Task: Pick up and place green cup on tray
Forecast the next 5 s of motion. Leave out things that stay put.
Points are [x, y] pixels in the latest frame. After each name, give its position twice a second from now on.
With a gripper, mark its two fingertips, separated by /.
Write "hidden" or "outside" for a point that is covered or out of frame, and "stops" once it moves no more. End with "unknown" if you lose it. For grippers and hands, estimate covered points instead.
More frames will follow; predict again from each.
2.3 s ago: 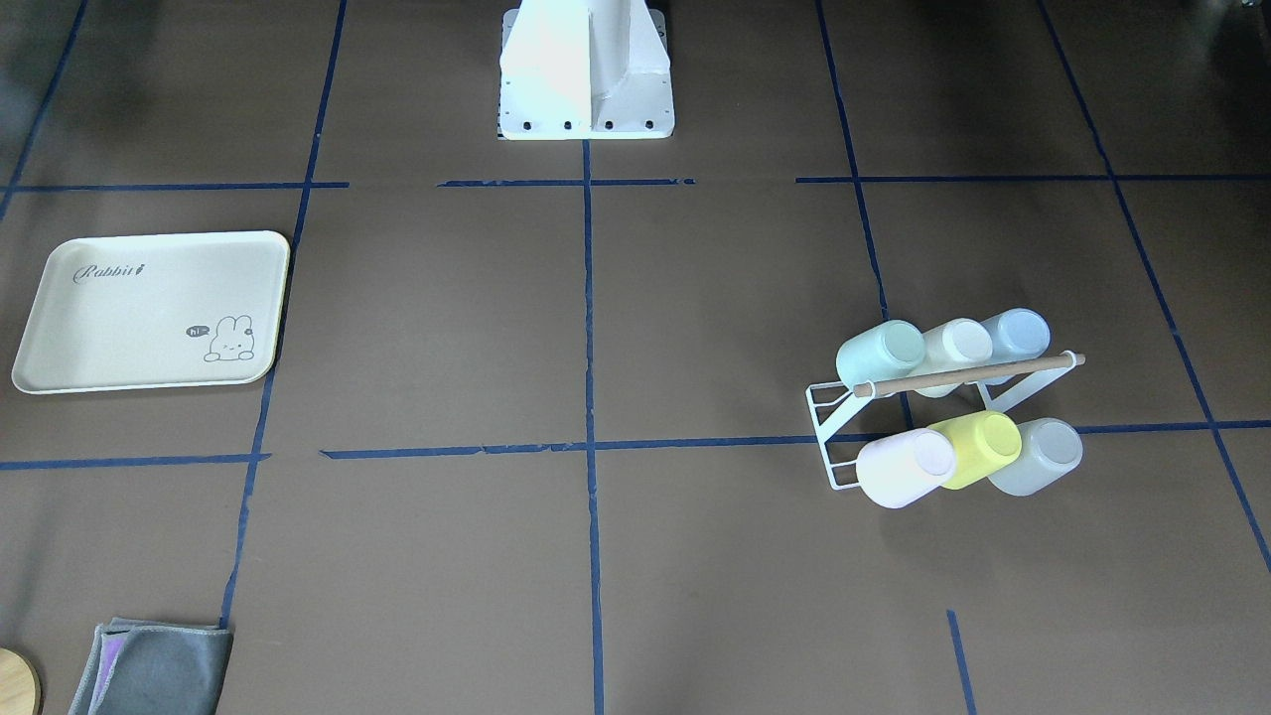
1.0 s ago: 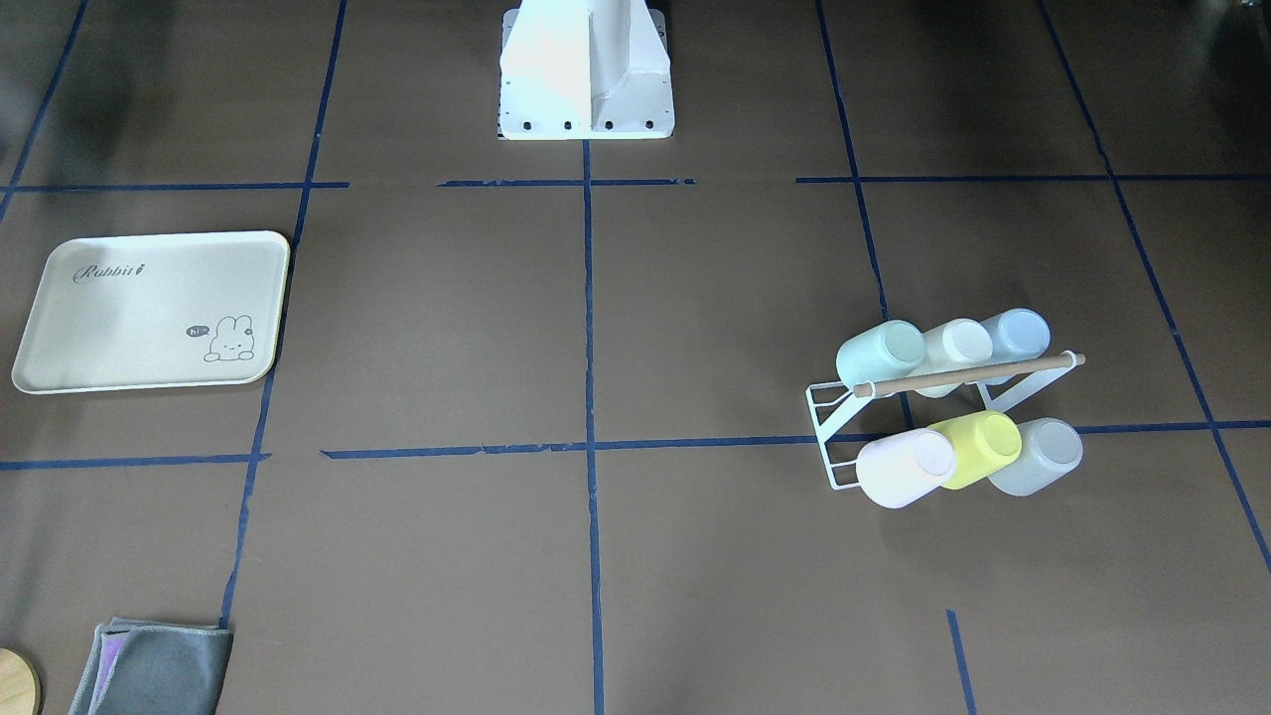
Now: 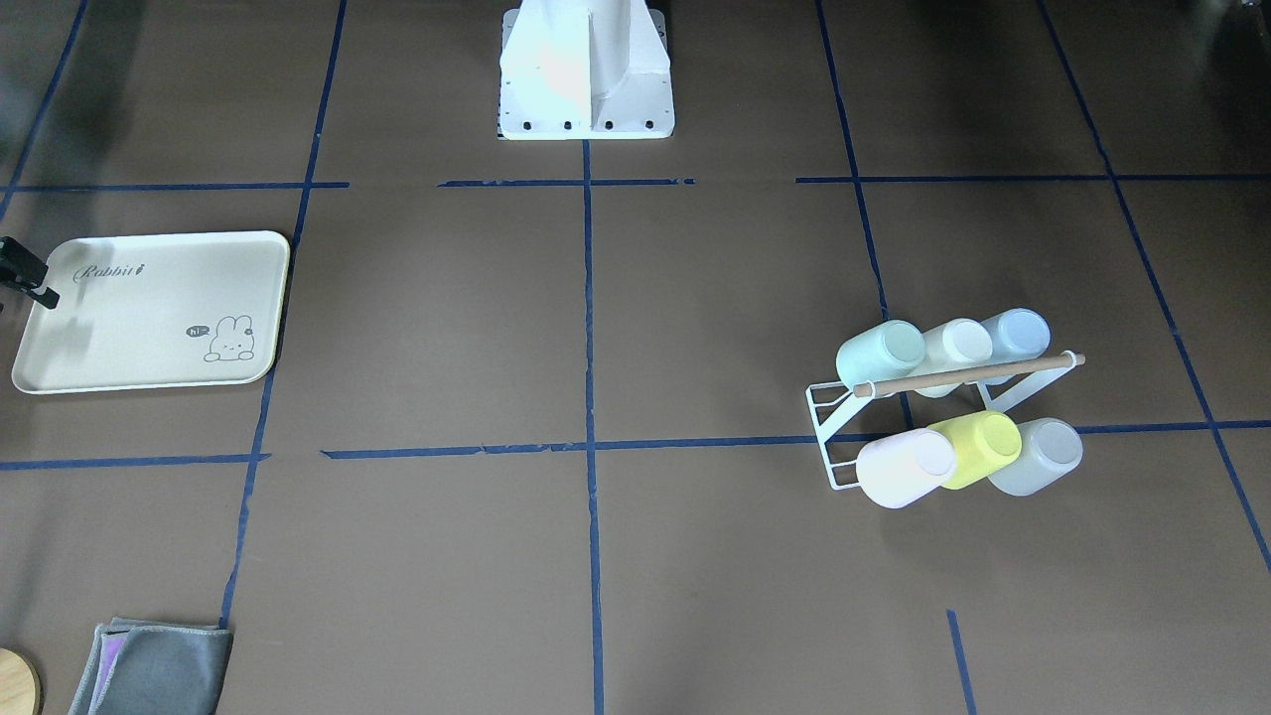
white rabbit tray: [153, 312] [157, 309] [161, 305] [164, 302] [200, 306] [240, 311] [316, 318] [463, 329] [565, 333] [583, 324] [598, 316]
robot's right gripper: [55, 302]/outside [57, 307]/[19, 314] [58, 309]/[33, 313] [52, 310]/[46, 311] [57, 308]/[54, 308] [92, 303]/[89, 304] [180, 329]/[177, 329] [350, 344]/[347, 345] [458, 331]/[454, 332] [483, 318]/[480, 319] [483, 315]/[480, 316]

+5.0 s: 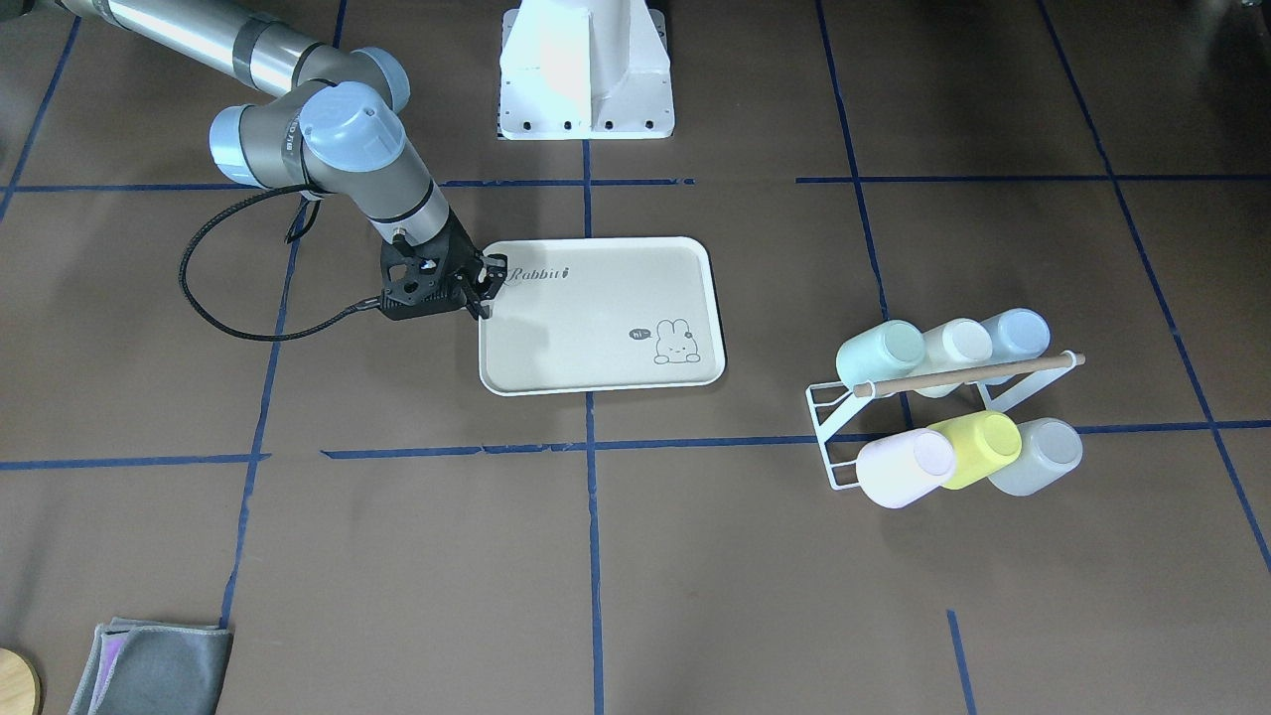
robot's right gripper: [484, 315]/[481, 316] [469, 314]/[466, 314] [460, 314]/[457, 314] [473, 310]/[454, 312] [481, 293]/[417, 298] [360, 310]/[277, 319] [109, 316]/[5, 338] outside outside outside outside

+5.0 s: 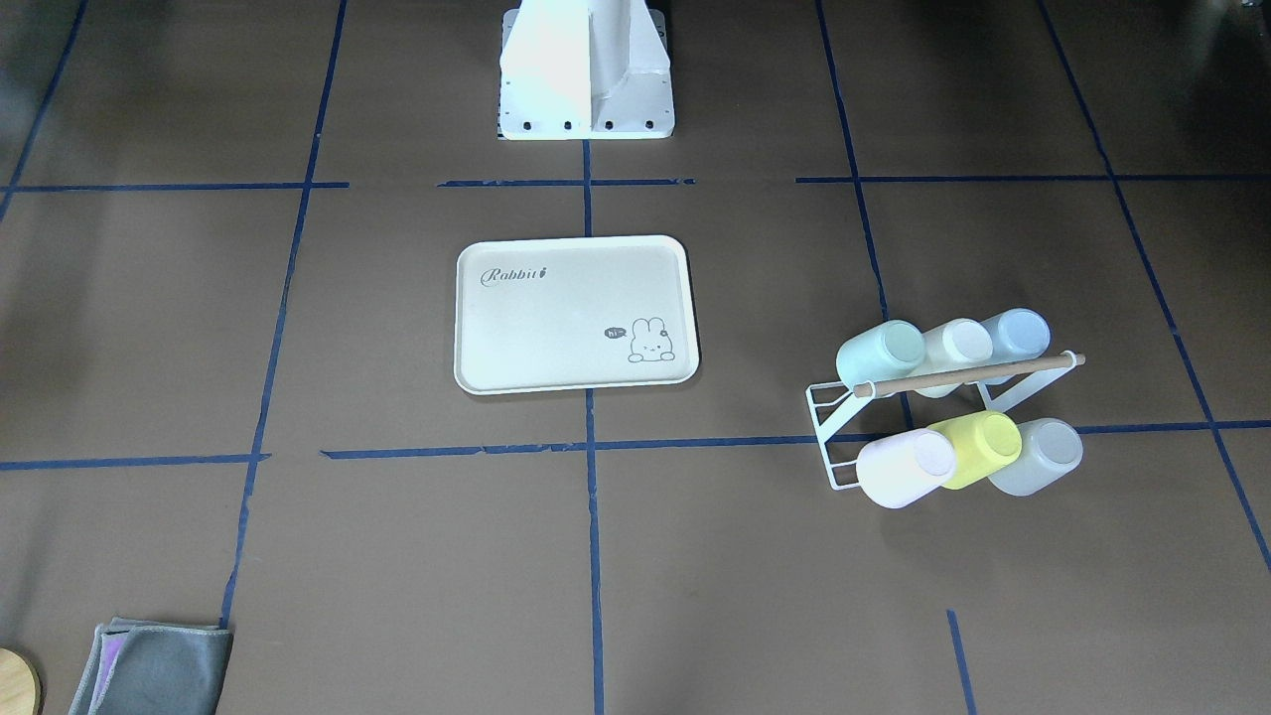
robot's left gripper: outside outside/[1180, 301] [1091, 329]/[1011, 270] [1006, 310]/[946, 254] [984, 308]/[964, 251] [938, 312]/[939, 254] [889, 335]/[900, 277] [882, 351]/[895, 292] [874, 373]/[886, 315] [869, 394]/[881, 337] [872, 400]/[882, 344]

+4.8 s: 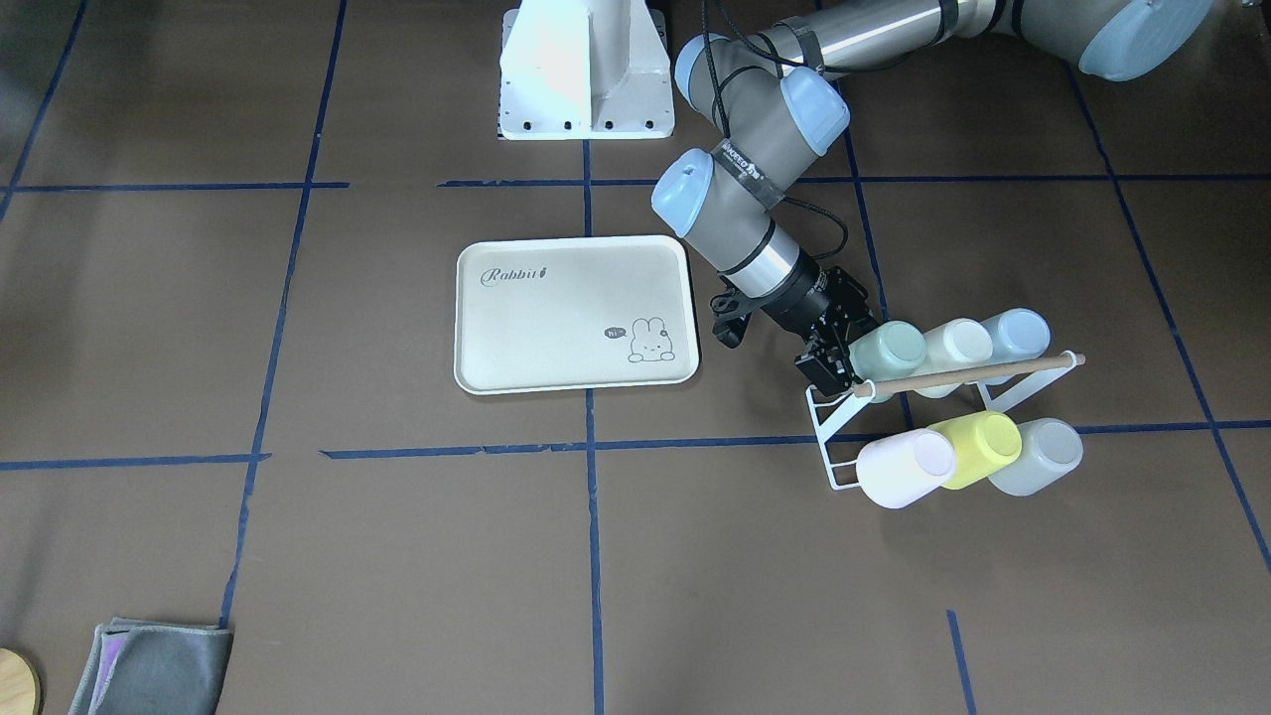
green cup: [880, 355] [882, 357] [884, 357] [886, 354] [889, 350] [903, 322] [922, 284] [940, 247] [879, 254] [813, 259] [754, 247]
robot's left gripper: [871, 398]/[882, 342] [872, 403]/[882, 348] [877, 404]/[884, 353] [880, 401]/[885, 360] [879, 396]/[884, 360] [887, 373]/[891, 336] [904, 337]/[907, 301] [910, 299]/[902, 268] [858, 310]/[835, 282] [796, 302]/[760, 276] [740, 284]/[693, 254]

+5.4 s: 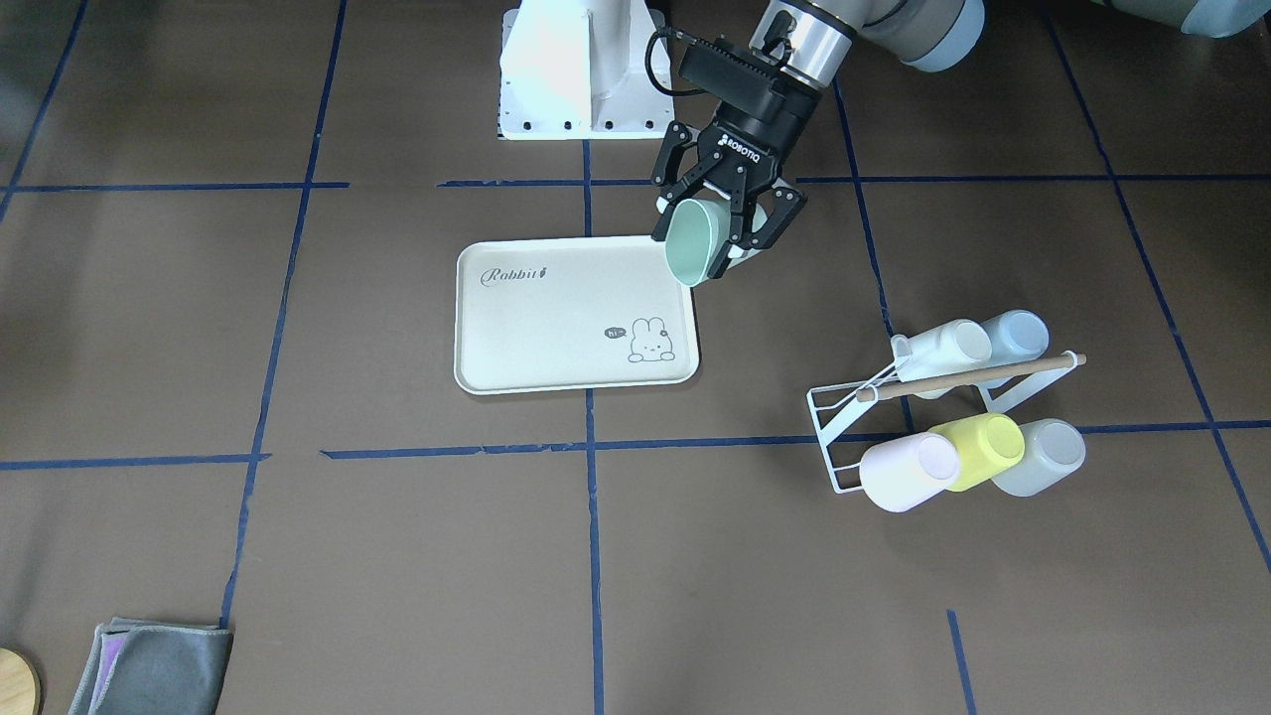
green cup: [709, 238] [668, 256] [626, 274] [599, 291] [590, 308] [581, 324] [590, 331] stops
robot's left gripper: [696, 283]/[647, 248] [660, 298]/[610, 259] [620, 297]/[572, 261] [612, 327]/[567, 296] [601, 339]/[558, 310] [588, 354]/[545, 327] [596, 361]/[549, 332] [629, 356]/[569, 319] [623, 326]/[565, 282] [615, 320]/[555, 269] [664, 352]/[601, 301]

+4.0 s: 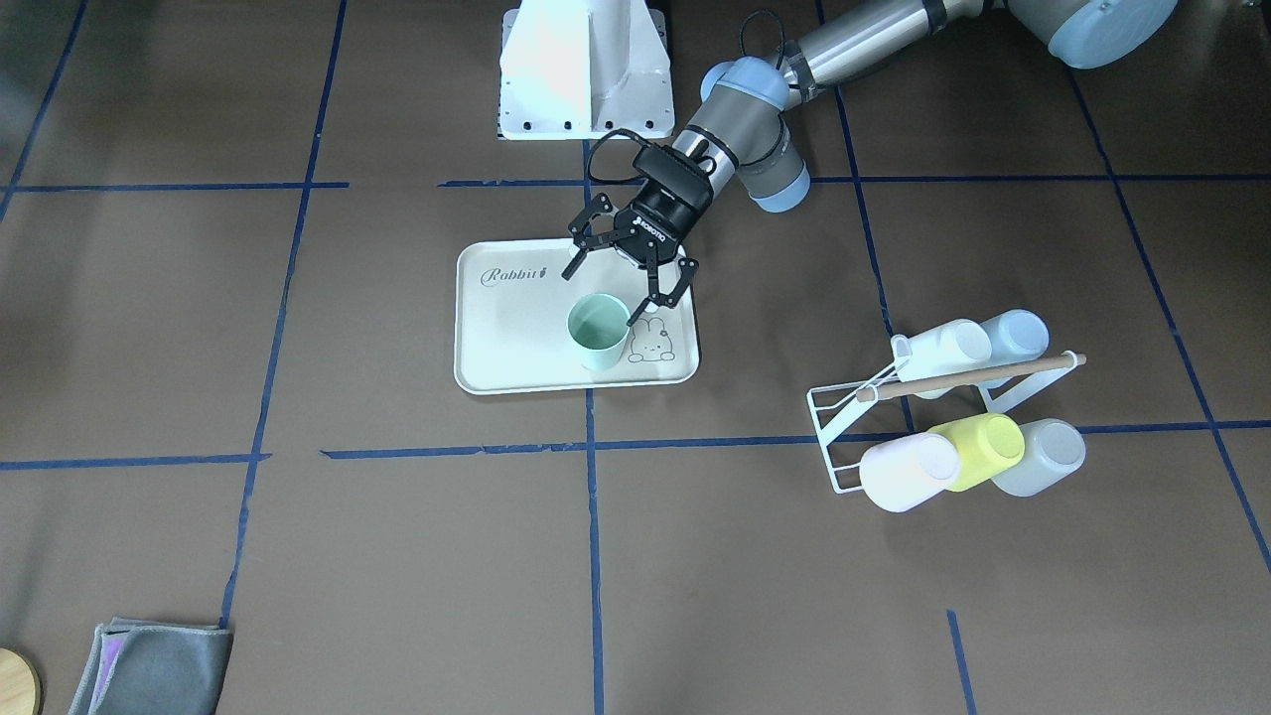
robot's left gripper: [626, 329]/[567, 285] [614, 318]/[554, 267] [661, 351]/[598, 301] [710, 333]/[640, 284] [818, 321]/[745, 272] [1024, 336]/[938, 287] outside/[1202, 294] outside outside outside outside

